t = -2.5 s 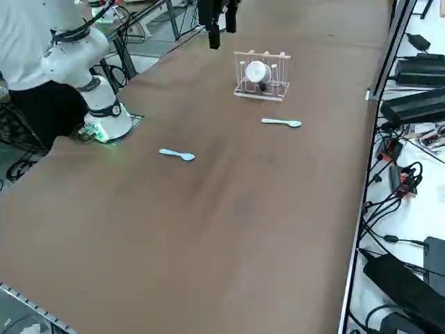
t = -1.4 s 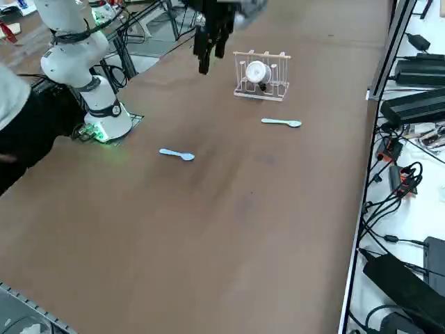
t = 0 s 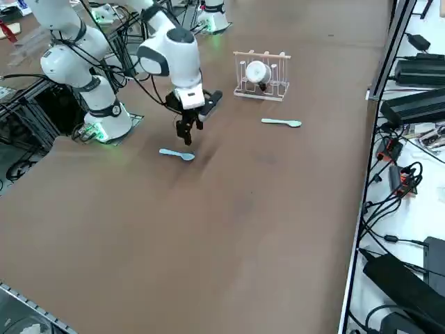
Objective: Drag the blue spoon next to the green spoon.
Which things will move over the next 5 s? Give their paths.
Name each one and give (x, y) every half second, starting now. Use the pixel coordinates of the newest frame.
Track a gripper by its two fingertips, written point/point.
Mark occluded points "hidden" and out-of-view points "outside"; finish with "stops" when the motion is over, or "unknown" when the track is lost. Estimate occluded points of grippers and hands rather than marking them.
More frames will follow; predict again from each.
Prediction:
gripper: (188, 145)/(200, 130) (183, 152)/(195, 137) (178, 155)/(191, 141) (172, 163)/(185, 148) (171, 167)/(184, 151) (172, 166)/(184, 150) (173, 165)/(184, 150) (175, 163)/(184, 151) (177, 162)/(184, 151) stops

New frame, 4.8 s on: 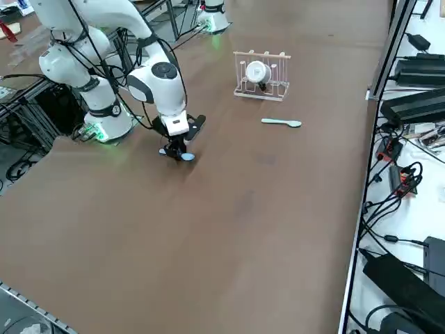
blue spoon: (177, 154) (177, 154) (178, 153) (179, 152) (180, 148) (181, 144) (195, 136) (219, 127) (243, 117) (262, 116) (280, 118)
gripper: (178, 160)/(183, 153) (179, 159)/(183, 153) (181, 157)/(183, 154) (181, 157)/(183, 154) (181, 154)/(182, 152) (183, 148)/(185, 145) (197, 140)/(198, 137) (214, 130)/(216, 127) (243, 121)/(244, 118) (269, 115)/(270, 112) (282, 119)/(282, 117)

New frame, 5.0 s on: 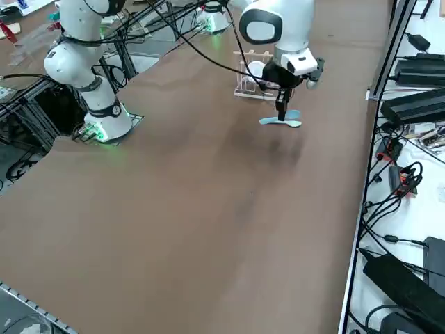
blue spoon: (280, 118) (278, 121) (276, 124) (274, 127) (274, 131) (275, 134) stops
gripper: (282, 119)/(282, 117) (282, 126)/(282, 125) (277, 125)/(278, 124) (275, 130)/(276, 129) (277, 135)/(277, 134) (276, 138)/(277, 137) (277, 137)/(277, 136) (277, 138)/(278, 137) (278, 139)/(279, 136) (278, 140)/(282, 133) (284, 134)/(289, 122)

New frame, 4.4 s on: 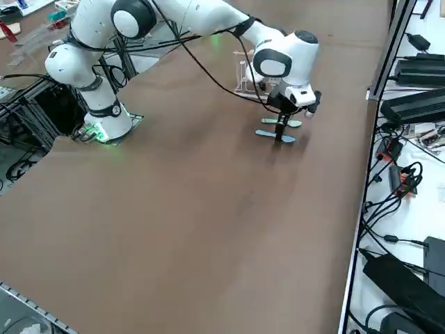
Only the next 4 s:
gripper: (278, 140)/(281, 133) (282, 137)/(286, 127) (291, 115)/(298, 101) (282, 91)/(294, 76) (252, 69)/(272, 54) (210, 54)/(234, 40) (204, 50)/(226, 36) (208, 50)/(229, 36) (208, 50)/(229, 36)

